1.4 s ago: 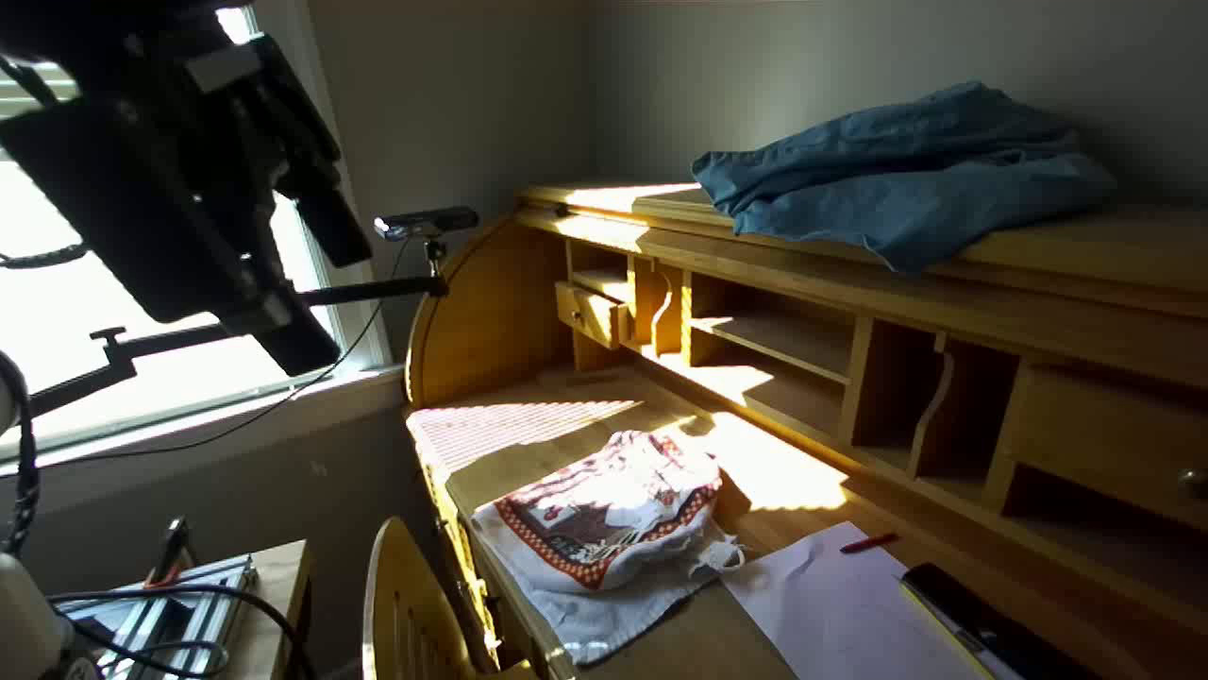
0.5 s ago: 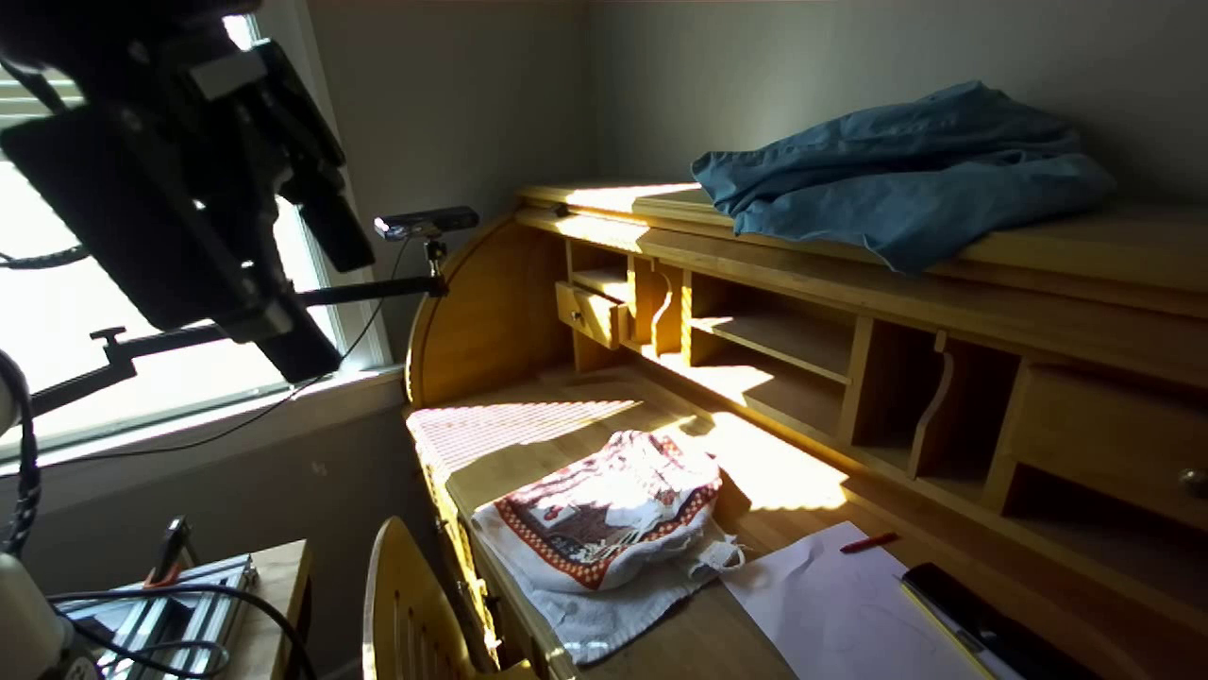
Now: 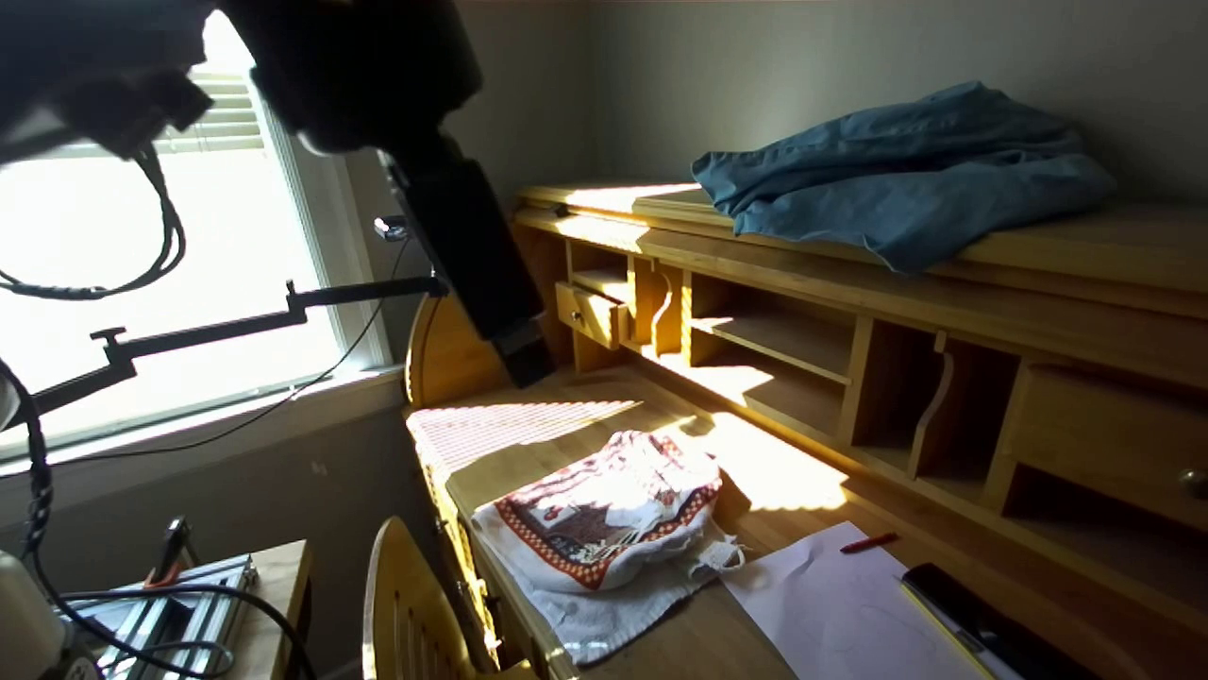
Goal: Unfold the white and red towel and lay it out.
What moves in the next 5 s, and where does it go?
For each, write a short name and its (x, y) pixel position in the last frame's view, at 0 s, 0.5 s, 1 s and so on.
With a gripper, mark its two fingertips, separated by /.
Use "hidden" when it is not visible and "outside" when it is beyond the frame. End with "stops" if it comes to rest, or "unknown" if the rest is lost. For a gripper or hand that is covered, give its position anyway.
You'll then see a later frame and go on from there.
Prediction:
gripper: (539, 377)/(498, 305) (597, 365)/(525, 312) (597, 376)/(526, 321) (566, 431)/(496, 373) (608, 471)/(541, 420) (624, 494)/(560, 446) (627, 515)/(568, 464) (626, 515)/(569, 463) (641, 515)/(593, 463) (640, 543)/(597, 491) (648, 560)/(607, 505)

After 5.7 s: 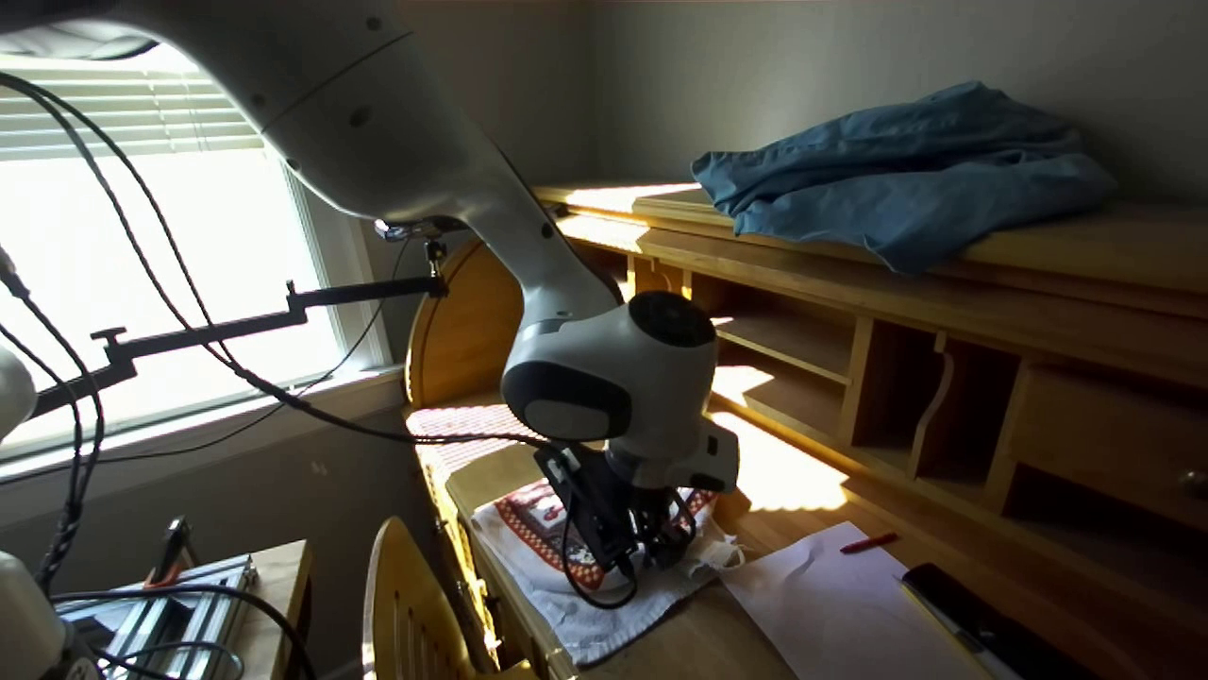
white and red towel: (606, 533) (606, 533) (608, 536) (624, 551) (640, 566) (651, 571) (649, 559) (644, 549) (640, 543) (635, 540) (630, 541)
gripper: (649, 564)/(618, 518) (629, 562)/(618, 546) (634, 556)/(631, 552) (659, 569)/(656, 564) (684, 550)/(681, 545) (674, 463)/(670, 460) (646, 411)/(642, 408) (619, 385)/(616, 382) (600, 364)/(596, 362) (572, 360)/(568, 357) (555, 363)/(552, 361)

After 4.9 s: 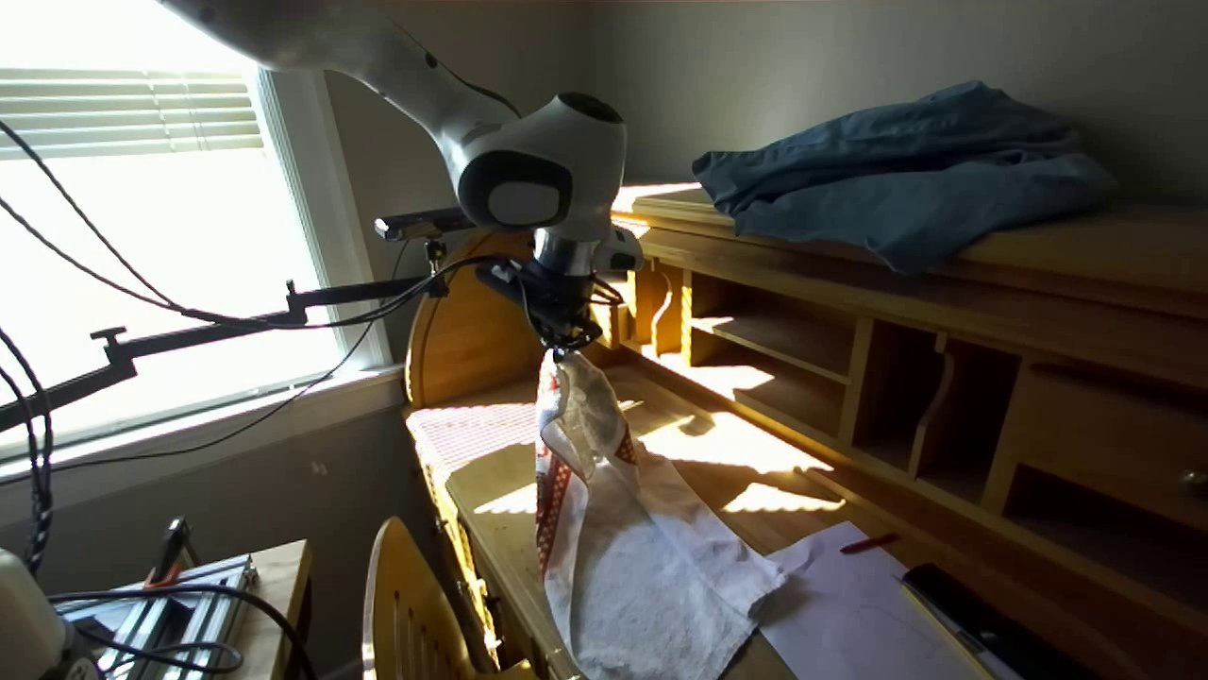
gripper: (557, 362)/(554, 360) (542, 375)/(539, 372) (541, 403)/(522, 392) (603, 420)/(561, 394) (618, 452)/(581, 415) (615, 474)/(589, 430) (618, 484)/(598, 437) (611, 488)/(595, 440) (607, 487)/(596, 455) (613, 461)/(611, 455) (623, 424)/(623, 423)

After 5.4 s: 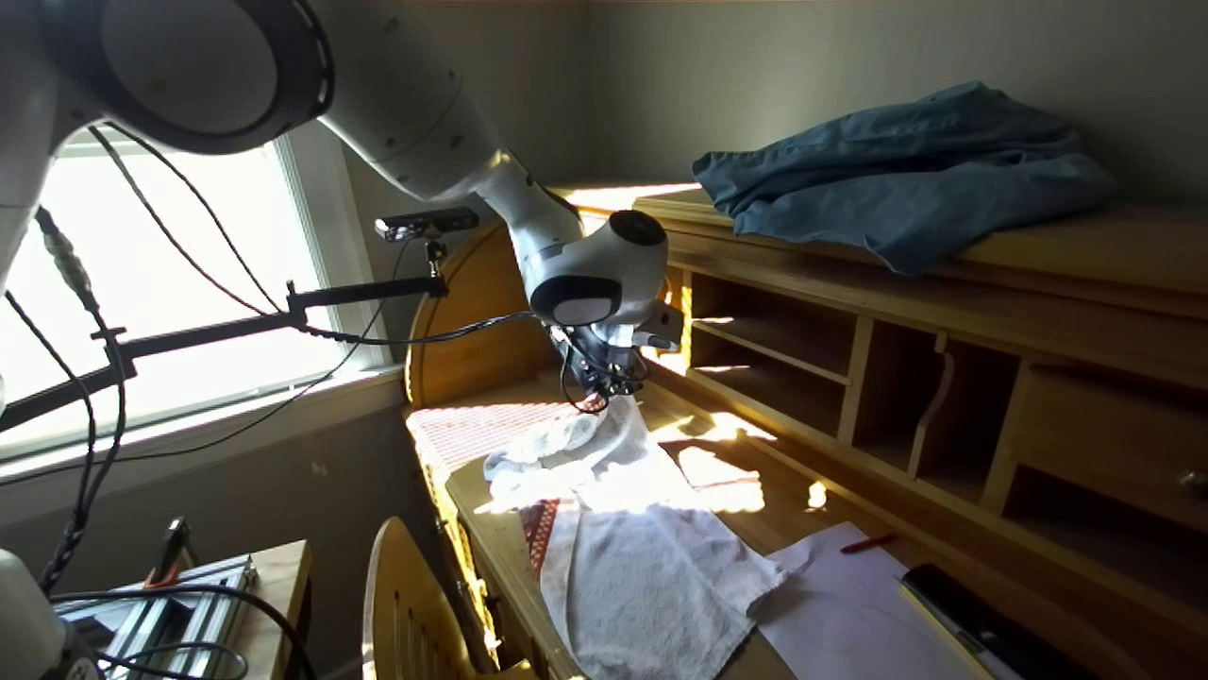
gripper: (612, 395)/(611, 394) (591, 389)/(587, 384) (609, 391)/(590, 369) (618, 396)/(587, 363) (595, 424)/(566, 393) (566, 425)/(553, 412) (552, 402)/(551, 401) (548, 397)/(538, 389) (588, 413)/(558, 392) (602, 440)/(564, 412) (563, 450)/(524, 419)

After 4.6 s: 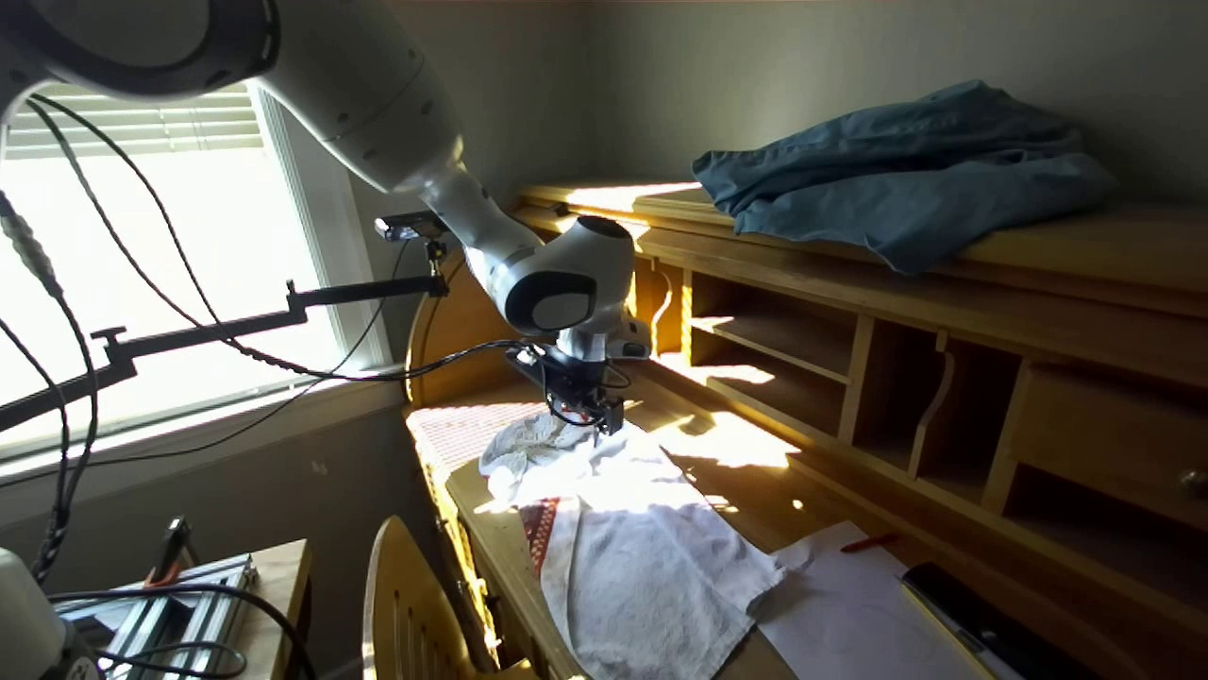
gripper: (597, 444)/(559, 415) (553, 448)/(515, 416) (521, 454)/(481, 420) (510, 463)/(466, 433) (514, 469)/(468, 444) (515, 471)/(480, 453) (505, 473)/(495, 468) (514, 470)/(502, 465) (534, 476)/(496, 460) (529, 485)/(487, 466) (522, 485)/(493, 472)

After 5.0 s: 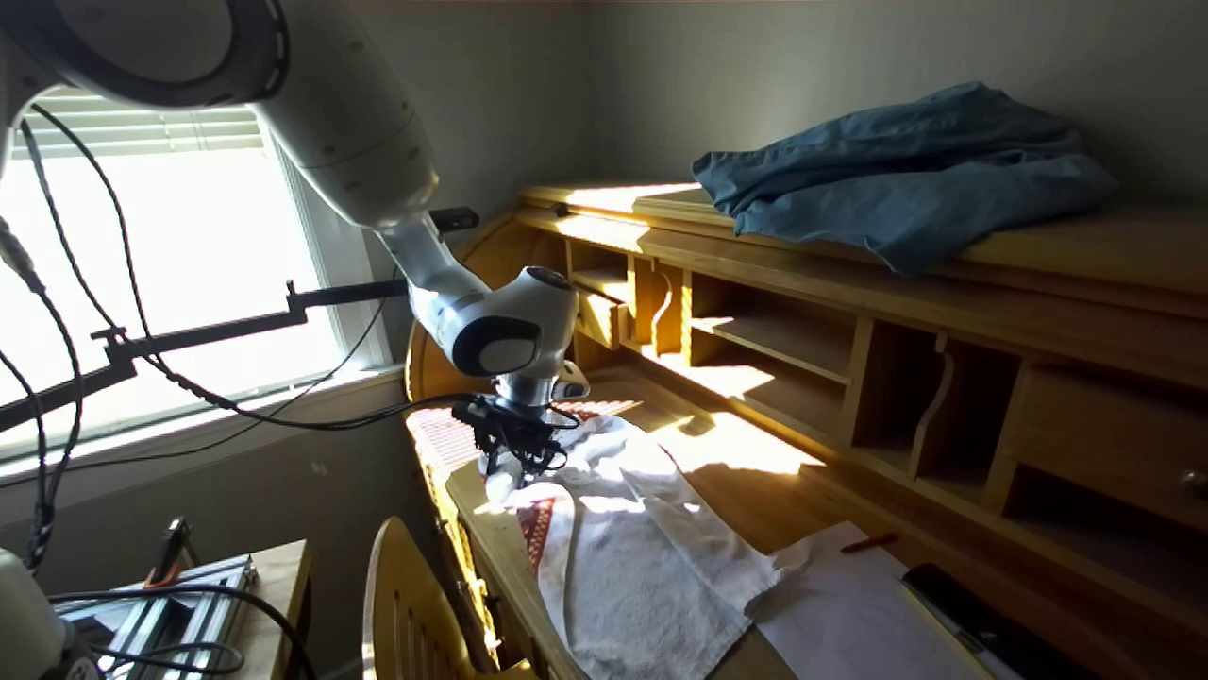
gripper: (522, 485)/(493, 472) (527, 486)/(480, 464) (519, 483)/(478, 461) (506, 479)/(489, 470) (497, 471)/(495, 470) (506, 451)/(504, 450) (480, 443)/(477, 442) (461, 450)/(458, 449) (489, 445)/(465, 435) (594, 458)/(544, 435) (661, 489)/(609, 461)

